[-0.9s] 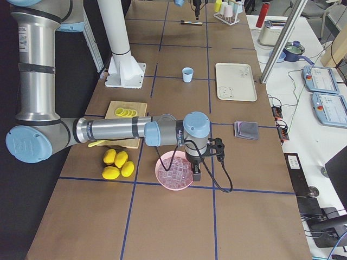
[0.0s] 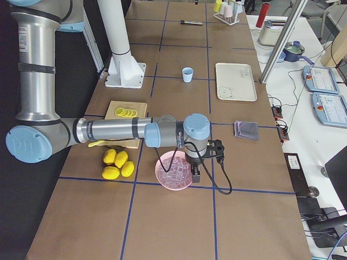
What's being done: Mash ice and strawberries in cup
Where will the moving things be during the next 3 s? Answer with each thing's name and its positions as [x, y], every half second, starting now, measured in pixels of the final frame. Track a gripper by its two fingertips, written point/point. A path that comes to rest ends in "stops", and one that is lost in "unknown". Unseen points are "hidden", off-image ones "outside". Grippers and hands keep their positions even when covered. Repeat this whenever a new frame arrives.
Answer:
robot's left gripper: outside/[195, 4] outside outside outside outside stops
robot's right gripper: [193, 160]/[195, 179] [194, 160]/[196, 179] [193, 160]/[195, 179] [188, 160]/[188, 179] stops

